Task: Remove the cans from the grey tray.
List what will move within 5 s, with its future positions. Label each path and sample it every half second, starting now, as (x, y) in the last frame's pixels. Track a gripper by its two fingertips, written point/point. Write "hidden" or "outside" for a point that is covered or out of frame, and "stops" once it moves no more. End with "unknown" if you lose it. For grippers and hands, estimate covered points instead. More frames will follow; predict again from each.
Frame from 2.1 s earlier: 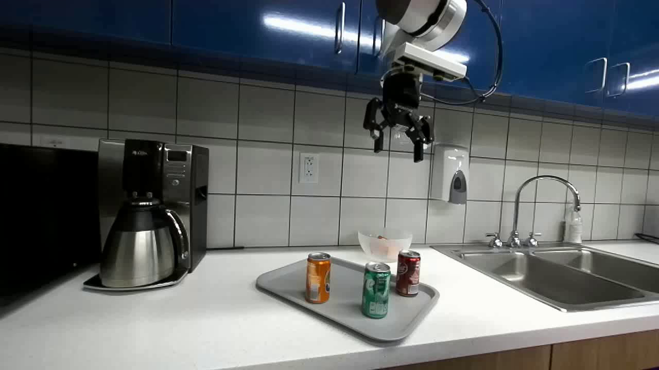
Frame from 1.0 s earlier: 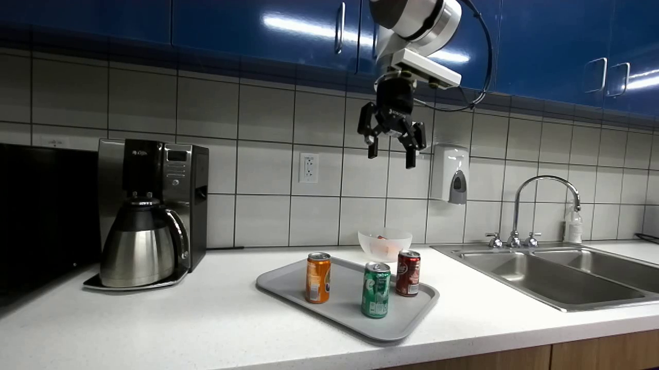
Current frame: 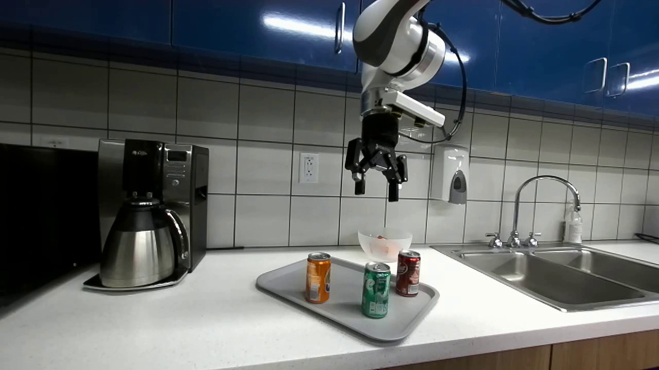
gripper: (391, 202)/(362, 196) (371, 219)/(342, 215) (357, 237)/(328, 234) (349, 251)/(321, 251) (343, 258)/(315, 262) (342, 263)/(313, 268) (340, 265)/(311, 269) (334, 267)/(305, 272) stops

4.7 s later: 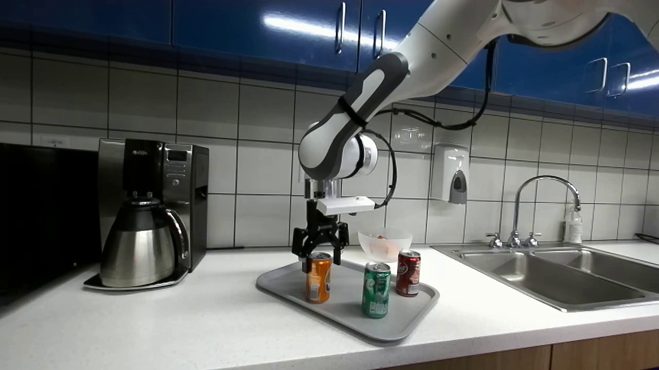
orange soda can: (318, 277) (318, 277) (318, 277) (314, 273) (307, 265) (297, 275) (288, 285) (283, 298) stops
gripper: (335, 264)/(308, 272) (333, 265)/(306, 274) (328, 271)/(310, 278) (327, 269)/(308, 275) (318, 260)/(298, 264) (307, 264)/(287, 269) (299, 277)/(279, 285) (300, 283)/(278, 292) (303, 271)/(273, 283) (297, 258)/(267, 267) (307, 231)/(279, 233)

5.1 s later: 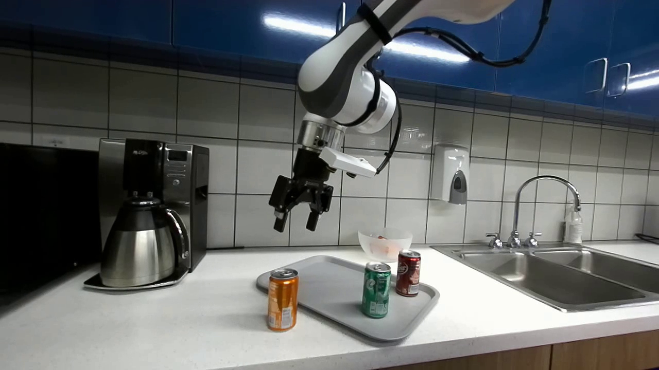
gripper: (308, 229)/(281, 231) (329, 228)/(303, 229) (350, 230)/(325, 231) (349, 231)/(324, 233) (348, 236)/(322, 243) (359, 245)/(334, 254) (374, 254)/(348, 262) (380, 264)/(354, 273) (386, 271)/(359, 280) (387, 275)/(360, 284) (382, 279)/(364, 286)

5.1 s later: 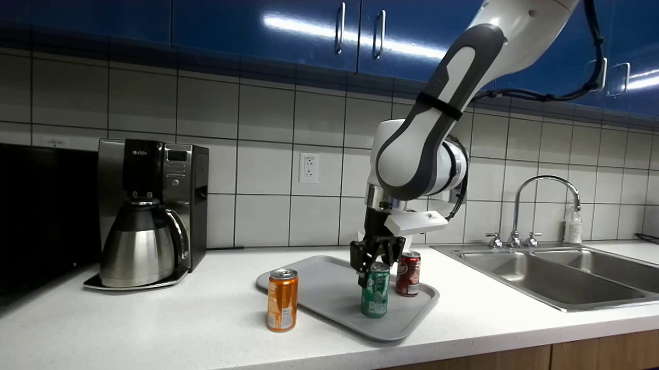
green soda can: (376, 290) (368, 277) (377, 274) (401, 273) (419, 274) (433, 277) (443, 277) (452, 277) (463, 281) (470, 291) (472, 293)
gripper: (381, 279)/(364, 286) (374, 268)/(356, 274) (382, 264)/(362, 267) (408, 265)/(388, 267) (427, 266)/(406, 268) (440, 270)/(419, 272) (453, 273)/(432, 275) (459, 272)/(439, 274) (470, 275)/(450, 278) (477, 281)/(457, 285) (484, 277)/(453, 281)

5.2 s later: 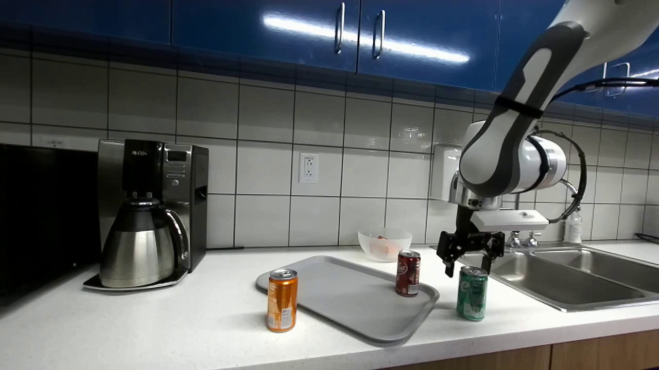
dark red soda can: (408, 273) (408, 273) (408, 273) (408, 273) (408, 273) (408, 273) (408, 273) (408, 273) (408, 273) (408, 268) (411, 256)
gripper: (483, 272)/(451, 276) (470, 252)/(438, 255) (456, 246)/(425, 250) (444, 249)/(415, 252) (421, 251)/(393, 255) (419, 252)/(392, 256) (421, 259)/(395, 264) (419, 263)/(394, 267) (414, 266)/(397, 269) (413, 261)/(396, 265) (415, 249)/(398, 252)

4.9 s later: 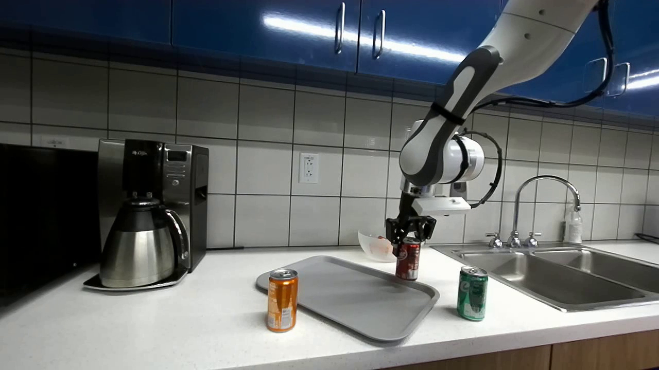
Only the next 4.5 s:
dark red soda can: (409, 259) (418, 250) (428, 248) (431, 253) (430, 257) (427, 262) stops
gripper: (413, 252)/(397, 255) (424, 243)/(406, 245) (435, 242)/(418, 243) (437, 247)/(420, 248) (437, 251)/(420, 253) (434, 257)/(416, 258) (437, 251)/(410, 253) (429, 237)/(403, 239) (427, 223)/(402, 225) (419, 218)/(394, 222)

